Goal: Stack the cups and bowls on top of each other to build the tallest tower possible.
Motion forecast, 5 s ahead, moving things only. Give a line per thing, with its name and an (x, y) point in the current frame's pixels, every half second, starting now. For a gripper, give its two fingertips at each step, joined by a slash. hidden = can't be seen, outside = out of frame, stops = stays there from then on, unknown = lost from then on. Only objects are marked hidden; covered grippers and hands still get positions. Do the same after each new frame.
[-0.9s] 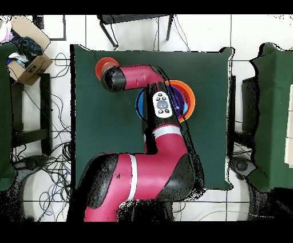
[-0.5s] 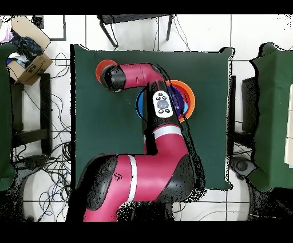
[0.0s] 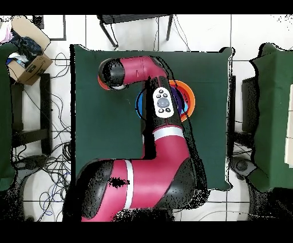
red cup: (110, 78) (114, 72) (114, 65) (122, 59) (132, 57) (140, 62) (142, 69) (147, 75) (154, 79) (157, 80) (157, 82)
gripper: (122, 74)/(122, 74) (127, 69)/(127, 69) (132, 62)/(132, 62) (139, 56)/(139, 56) (151, 54)/(151, 54) (159, 60)/(159, 60) (160, 64)/(160, 64) (164, 71)/(164, 71) (171, 73)/(171, 73) (174, 74)/(174, 74) (174, 76)/(174, 76)

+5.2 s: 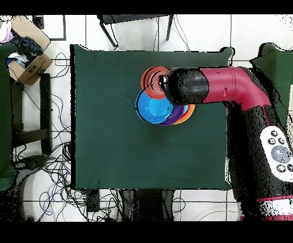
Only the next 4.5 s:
red cup: (157, 83) (157, 87) (155, 95) (153, 102) stops
gripper: (174, 77)/(174, 77) (173, 81)/(173, 81) (168, 90)/(168, 90) (165, 96)/(165, 96) (164, 97)/(166, 96) (160, 97)/(170, 94) (162, 94)/(172, 92) (166, 93)/(176, 90) (164, 76)/(175, 74) unknown

